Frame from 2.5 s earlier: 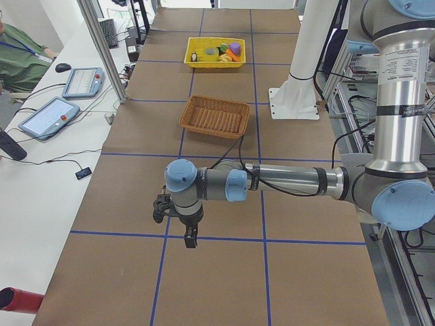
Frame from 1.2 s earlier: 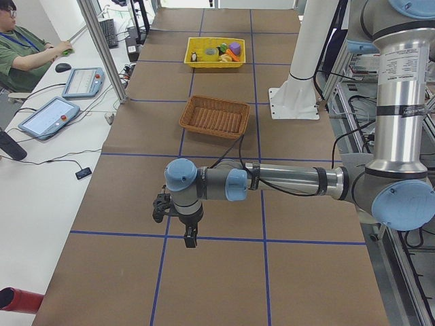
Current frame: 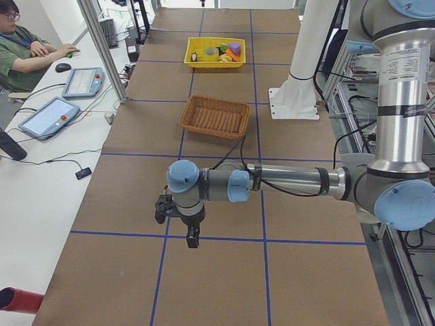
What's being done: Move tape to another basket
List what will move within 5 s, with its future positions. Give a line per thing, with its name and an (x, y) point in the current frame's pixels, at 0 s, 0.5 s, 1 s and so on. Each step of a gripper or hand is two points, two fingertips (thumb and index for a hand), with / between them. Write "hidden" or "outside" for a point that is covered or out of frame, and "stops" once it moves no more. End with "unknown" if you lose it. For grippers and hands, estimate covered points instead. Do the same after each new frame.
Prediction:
yellow tape roll: (211, 54) (211, 54) (211, 54) (211, 54) (211, 54) (210, 54) (208, 52) (206, 51) (197, 46) (193, 56) (194, 57)
hand on the left: (43, 46)/(48, 54) (41, 46)/(46, 54) (40, 46)/(44, 55) (39, 46)/(42, 56) (35, 52)/(38, 59) (32, 56)/(35, 62) (32, 57)/(30, 62) (31, 58)/(25, 62) stops
robot's left gripper: (196, 244)/(199, 220) (195, 243)/(198, 219) (194, 242)/(197, 218) (193, 241)/(197, 218) (191, 240)/(195, 216) (191, 240)/(195, 216) (191, 239)/(195, 216) (191, 238)/(195, 215) (174, 219)/(181, 198) (161, 188)/(170, 170) (151, 156)/(157, 136)
robot's right gripper: (203, 8)/(201, 3) (202, 19)/(198, 15) (207, 34)/(201, 30) (210, 42)/(203, 38) (210, 48)/(204, 44) (212, 52)/(206, 48) (210, 54)/(207, 51) (204, 49)/(203, 48) (195, 45)/(194, 44) (191, 57)/(191, 56) (191, 59)/(190, 59)

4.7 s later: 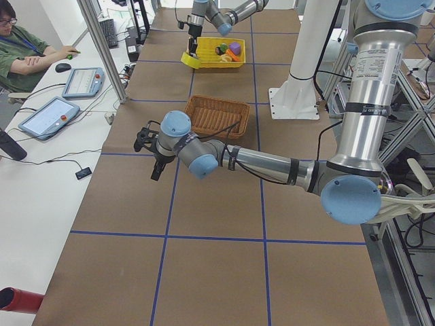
yellow tape roll: (191, 60) (197, 55) (203, 49) (215, 44) (228, 40) (231, 38) stops
robot's left gripper: (155, 177)/(164, 158) (153, 139)/(156, 119) (171, 106)/(167, 84) (185, 79)/(175, 61) (200, 59)/(187, 42) (218, 45)/(206, 28) (223, 44)/(211, 28) (229, 43)/(217, 28) (230, 40)/(221, 27) stops
robot's right gripper: (191, 60)/(190, 59) (192, 59)/(192, 59) (203, 55)/(203, 56) (216, 46)/(216, 49) (228, 47)/(227, 50) (232, 47)/(231, 50) stops

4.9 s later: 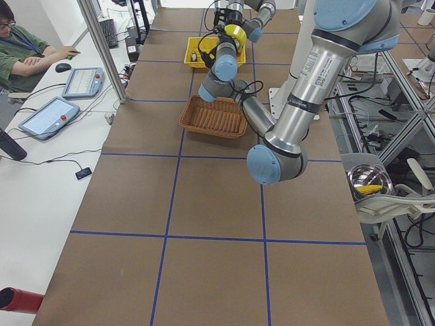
yellow tape roll: (234, 37) (231, 43) (229, 48) (226, 53) hidden hidden hidden (222, 111) (219, 114) (216, 118) (216, 118)
robot's left gripper: (229, 37)/(222, 28) (228, 35)/(224, 30) (227, 35)/(225, 31) (221, 48)/(219, 45) (207, 66)/(205, 62) (205, 81)/(203, 77) (211, 97)/(210, 94) (218, 105)/(217, 102) (218, 107)/(218, 105) (215, 112)/(212, 104) (211, 110)/(211, 98)
robot's right gripper: (232, 47)/(231, 50) (231, 46)/(230, 51) (232, 40)/(228, 53) (221, 37)/(218, 47) (201, 21)/(200, 27) (192, 12)/(190, 12) (194, 10)/(191, 5) (200, 6)/outside (203, 3)/outside (206, 6)/(203, 0) (206, 8)/(203, 2)

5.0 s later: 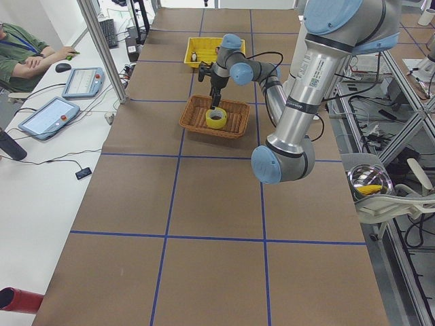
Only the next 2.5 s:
robot's left gripper: (211, 110)/(211, 98) (204, 133)/(206, 120) (187, 184)/(194, 166) (186, 223)/(192, 201) (191, 231)/(195, 208) (195, 232)/(197, 208)

